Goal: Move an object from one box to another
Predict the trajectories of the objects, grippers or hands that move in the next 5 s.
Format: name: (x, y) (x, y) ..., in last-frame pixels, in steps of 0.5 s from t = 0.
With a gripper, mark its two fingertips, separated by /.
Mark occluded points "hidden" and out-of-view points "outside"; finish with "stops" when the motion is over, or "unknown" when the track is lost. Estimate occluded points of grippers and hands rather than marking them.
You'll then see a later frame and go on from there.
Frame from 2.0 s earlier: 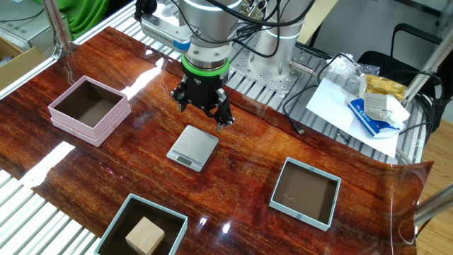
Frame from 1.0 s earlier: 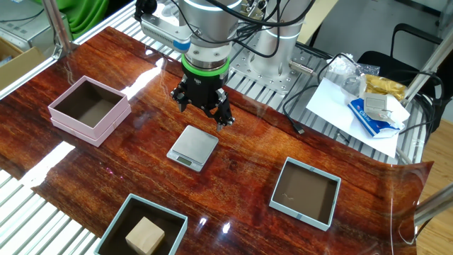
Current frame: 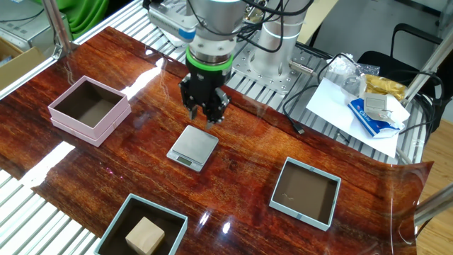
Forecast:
gripper: (211, 127)/(193, 116) (202, 123)/(201, 122) (201, 127)/(201, 127) (194, 139)/(194, 139) (186, 154)/(186, 154) (179, 167)/(179, 167) (177, 175)/(177, 175) stops

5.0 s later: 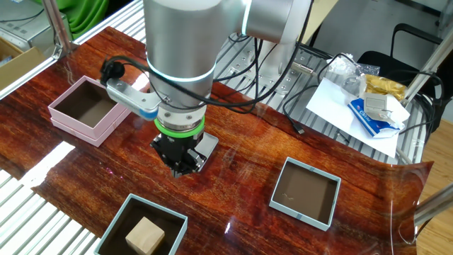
gripper: (177, 175)/(177, 175) (177, 175)/(177, 175) (178, 175)/(178, 175) (178, 174)/(178, 174) (177, 176)/(177, 176) (170, 192)/(170, 192) (163, 204)/(163, 204) (156, 217)/(156, 217) (149, 226)/(149, 226) (143, 234)/(143, 234) (143, 234)/(142, 234)

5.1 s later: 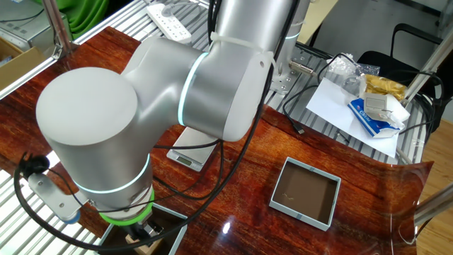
gripper: (143, 235)/(141, 234) (147, 240)/(136, 229) (150, 243)/(134, 227) (153, 248)/(131, 225) (154, 250)/(131, 226) (157, 253)/(128, 223) (158, 254)/(129, 225) (159, 254)/(129, 225) (156, 252)/(133, 231) (154, 249)/(136, 233) (153, 248)/(135, 232)

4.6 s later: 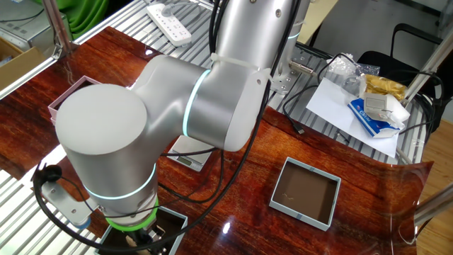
wooden cube: (145, 238) (143, 237) (142, 235) (140, 228) (137, 219) (133, 207) (127, 190) (121, 177) stops
gripper: (154, 249)/(136, 233) (153, 247)/(135, 231) (152, 243)/(133, 227) (150, 236)/(131, 220) (149, 223)/(129, 207) (146, 210)/(125, 195) (137, 190)/(116, 176) (130, 178)/(109, 166) stops

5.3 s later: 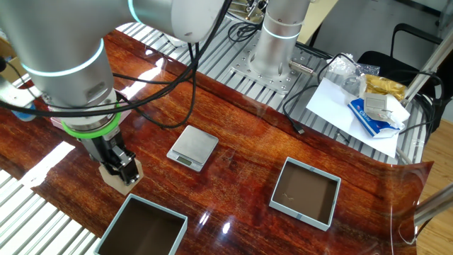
wooden cube: (121, 174) (121, 175) (122, 174) (122, 174) (121, 175) (120, 156) (113, 129) (105, 107) (100, 101) stops
gripper: (128, 181)/(109, 166) (127, 181)/(110, 165) (127, 181)/(110, 166) (129, 180)/(111, 164) (127, 181)/(109, 166) (126, 161)/(107, 148) (122, 132)/(101, 121) (114, 110)/(93, 101) (109, 103)/(88, 94) stops

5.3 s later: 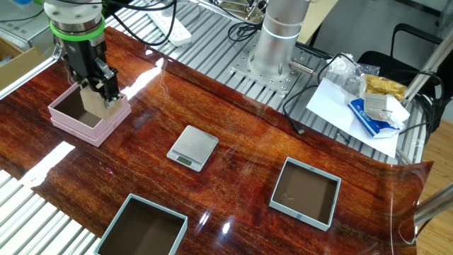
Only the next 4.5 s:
wooden cube: (101, 101) (101, 102) (101, 103) (101, 102) (101, 101) (101, 97) (99, 82) (88, 66) (84, 60) (85, 61)
gripper: (108, 104)/(89, 93) (106, 106)/(90, 92) (106, 106)/(91, 91) (106, 106)/(89, 93) (108, 105)/(88, 93) (110, 100)/(90, 89) (106, 82)/(86, 72) (95, 65)/(75, 56) (86, 59)/(66, 51) (90, 61)/(70, 53)

